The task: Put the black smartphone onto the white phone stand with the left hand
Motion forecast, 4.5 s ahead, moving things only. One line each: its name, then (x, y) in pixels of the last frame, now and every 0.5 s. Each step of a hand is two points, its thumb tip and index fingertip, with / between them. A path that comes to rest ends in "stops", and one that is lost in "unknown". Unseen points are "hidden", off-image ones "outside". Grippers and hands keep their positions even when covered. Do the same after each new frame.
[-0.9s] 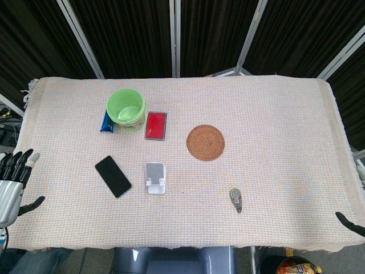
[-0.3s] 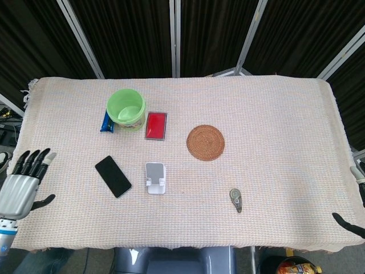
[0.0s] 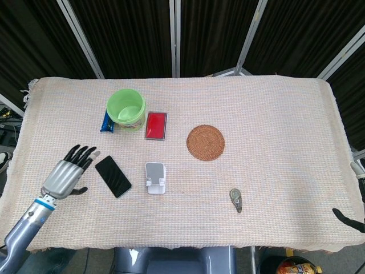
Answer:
black smartphone: (113, 176) (113, 176) (113, 176) (114, 171) (120, 160) (144, 157) (153, 162) (156, 164) stops
left robot hand: (87, 188)/(99, 152) (105, 186)/(125, 164) (108, 187)/(128, 170) (106, 183)/(125, 166) (112, 168)/(131, 154) (130, 163)/(155, 151) (140, 163)/(164, 157) (144, 166)/(167, 160) (145, 168)/(170, 162) (143, 167)/(176, 162)
right robot hand: (334, 210)/(352, 163) (338, 207)/(358, 160) (338, 206)/(358, 160) (339, 206)/(359, 161) (341, 208)/(362, 162) (346, 210)/(364, 167) stops

